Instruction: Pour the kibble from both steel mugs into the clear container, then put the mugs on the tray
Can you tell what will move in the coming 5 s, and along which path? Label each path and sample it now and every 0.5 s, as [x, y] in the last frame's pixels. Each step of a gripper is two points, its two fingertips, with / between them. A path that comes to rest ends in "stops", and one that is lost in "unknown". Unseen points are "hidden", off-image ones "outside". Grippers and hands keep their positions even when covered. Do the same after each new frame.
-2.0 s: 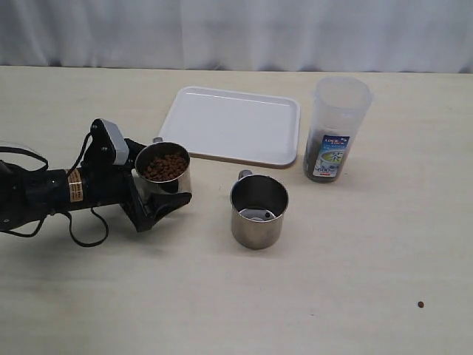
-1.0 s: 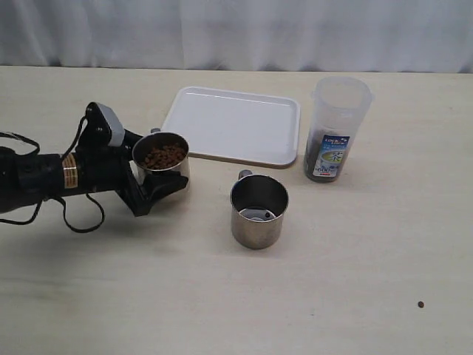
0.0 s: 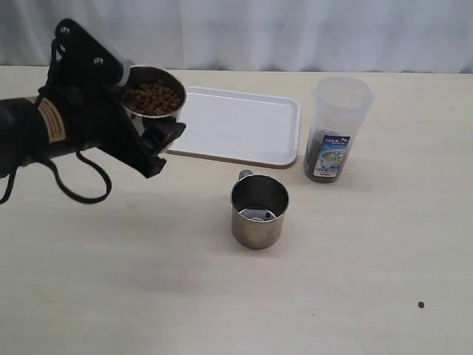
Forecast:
steel mug: [153, 109] [239, 70] [289, 62] [309, 52] [321, 47] [325, 44] [326, 41] [325, 41] [327, 39] [329, 38] [333, 37]
robot's left gripper: [148, 93]/[179, 126] [231, 55]/[256, 89] [285, 40]/[300, 82] [316, 21]/[320, 69] [332, 14]/[328, 62] [342, 24]/[329, 70] [349, 19]/[332, 63] [349, 16]/[331, 59] [351, 16]/[329, 58] [352, 17]/[327, 57] [359, 17]/[331, 55]

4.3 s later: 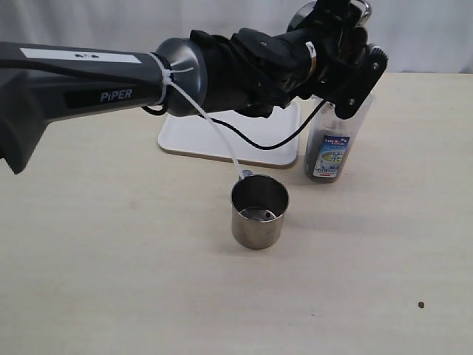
steel mug: [328, 38] [331, 37] [335, 36] [341, 34] [344, 32] [345, 31] [346, 30] [338, 30] [330, 30] [335, 28] [341, 26]
robot's left gripper: [352, 17]/[328, 57] [358, 18]/[331, 57] [360, 18]/[330, 55] [372, 16]/[337, 50] [375, 17]/[338, 49] [393, 21]/[351, 49] [387, 17]/[343, 43] [376, 8]/[331, 31] [366, 16]/[322, 37] [382, 16]/[335, 37] [382, 2]/[336, 29]

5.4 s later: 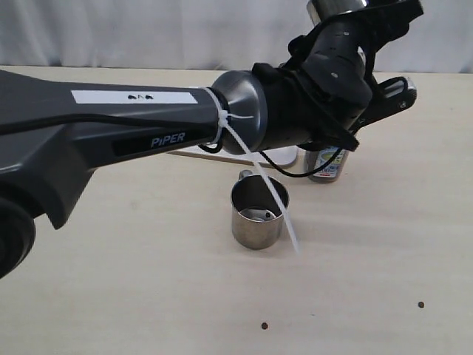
steel mug: [342, 25] [328, 13] [278, 24] [218, 41] [194, 65] [194, 85] [194, 94] [199, 99] [202, 99] [206, 98] [206, 98]
robot's left gripper: [383, 1]/[337, 27] outside/[333, 20] outside/[267, 24] [224, 19]/[227, 51] [203, 57]/[221, 75] [203, 86]/[220, 102] [203, 84]/[220, 100] [209, 90]/[225, 106] [210, 73]/[227, 93] [192, 58]/[212, 75] [104, 29]/[104, 29]

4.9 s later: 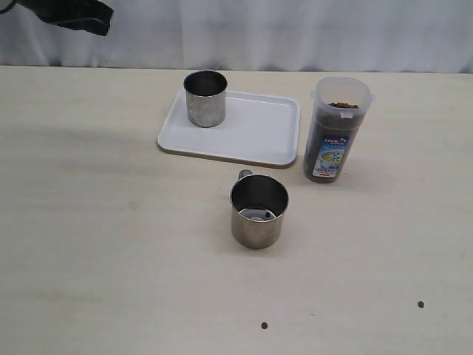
robot's left gripper: [116, 31]/[116, 31] outside outside outside outside outside outside outside outside stops

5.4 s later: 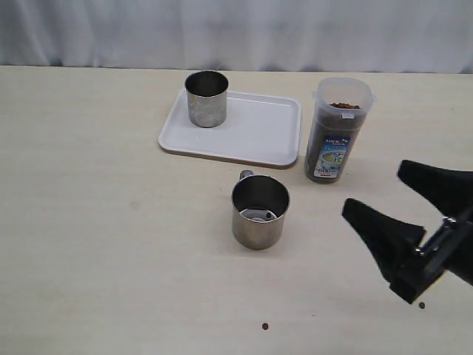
steel mug: [259, 211] [259, 211] [259, 211] [259, 210] [259, 210] [249, 177] [231, 124] [218, 85] [225, 100] [228, 108] [230, 117]
robot's right gripper: [346, 201]/[387, 172] [294, 207]/[321, 176] [258, 219]/[289, 179] [244, 214]/[277, 185] [234, 216]/[266, 189] [236, 217]/[264, 193] [213, 172]/[242, 146] [188, 92]/[219, 70] [202, 109]/[230, 89] [205, 118]/[233, 100] [211, 122]/[239, 105]

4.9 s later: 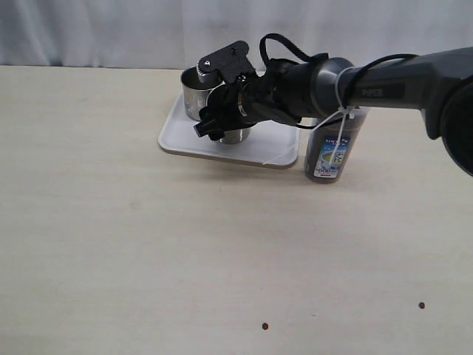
robot's right gripper: [211, 121]/[239, 104] [214, 129]/[245, 111] [234, 59]/[240, 56] [313, 143]/[316, 141] [419, 216]/[422, 215] outside outside outside outside outside outside

